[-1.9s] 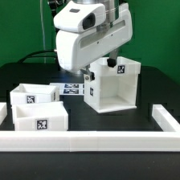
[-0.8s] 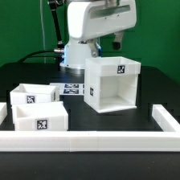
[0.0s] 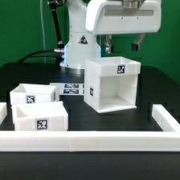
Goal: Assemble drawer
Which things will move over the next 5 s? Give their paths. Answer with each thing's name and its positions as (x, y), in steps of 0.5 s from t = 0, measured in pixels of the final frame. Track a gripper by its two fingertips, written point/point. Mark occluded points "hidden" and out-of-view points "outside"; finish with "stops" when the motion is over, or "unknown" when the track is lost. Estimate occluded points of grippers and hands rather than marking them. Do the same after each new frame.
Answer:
white drawer housing: (112, 84) (112, 84) (112, 84) (112, 84) (109, 84) (108, 85) (109, 90) (108, 100) (109, 102) (109, 100) (112, 99)
gripper: (111, 52)/(132, 50) (114, 54)/(134, 52) (117, 66)/(137, 63) (118, 68)/(133, 66) (125, 66)/(126, 66) (125, 67)/(126, 66) (127, 71)/(129, 71) (130, 80)/(131, 80) (132, 82)/(134, 81) (136, 82)/(137, 82) (137, 83)/(138, 83)

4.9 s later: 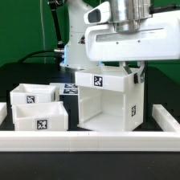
white drawer housing: (110, 99) (122, 98) (132, 100) (140, 103) (144, 105) stops
gripper: (135, 82)/(137, 82) (141, 82)/(143, 82) (144, 84)/(144, 84) (152, 89)/(153, 90) (156, 92)/(157, 93) (154, 91)/(159, 94) (148, 83)/(166, 87) (131, 57)/(160, 54) (123, 58)/(155, 56) (87, 60)/(121, 57) (84, 65)/(117, 61)

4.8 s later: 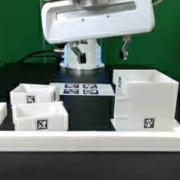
white drawer tray with knob: (40, 118) (40, 118) (40, 118) (40, 118) (40, 118) (40, 118) (38, 117) (42, 115) (50, 113) (60, 114) (70, 114)
gripper: (86, 62)/(119, 59) (61, 76)/(92, 73) (46, 95)/(77, 91) (45, 100)/(75, 97) (43, 120)/(72, 117) (47, 120)/(70, 118) (58, 119)/(60, 119) (58, 119)/(60, 119) (65, 109)/(67, 109) (68, 111)/(69, 110) (71, 111)/(72, 110)

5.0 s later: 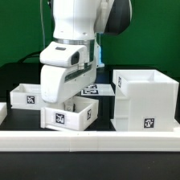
white drawer tray with knob: (70, 114) (78, 115) (87, 117) (94, 118) (97, 118) (100, 118) (104, 119) (106, 119) (106, 119) (107, 120) (108, 120)
gripper: (71, 111)/(72, 110) (71, 111)/(71, 110) (76, 115)/(76, 114) (81, 116)/(81, 115) (81, 116)/(81, 116) (86, 116)/(86, 115) (88, 116)/(88, 116) (88, 116)/(88, 116) (90, 117)/(90, 116) (93, 117)/(93, 117) (93, 119)/(93, 118)

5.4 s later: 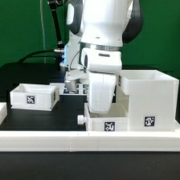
white drawer tray with knob: (107, 120) (111, 120) (110, 121) (109, 122) (109, 122) (109, 122) (109, 122) (112, 121) (116, 121) (117, 120) (115, 121)
gripper: (92, 119)/(92, 119) (94, 120)/(94, 119) (93, 119)/(93, 119) (94, 110)/(91, 102) (71, 107)/(66, 97) (62, 114)/(57, 102) (62, 124)/(57, 110) (86, 125)/(80, 111) (87, 126)/(81, 112) (92, 125)/(86, 110) (89, 125)/(84, 110)

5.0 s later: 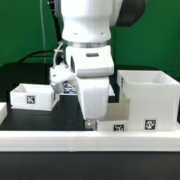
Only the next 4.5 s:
white drawer tray with knob: (115, 121) (118, 121) (118, 121) (121, 121) (125, 121) (127, 121) stops
gripper: (89, 125)/(84, 110) (95, 124)/(89, 108) (95, 125)/(89, 109) (101, 132)/(97, 114) (103, 130)/(98, 113) (106, 130)/(101, 112) (103, 129)/(99, 110) (92, 121)/(89, 104) (90, 123)/(87, 106) (95, 123)/(94, 105)

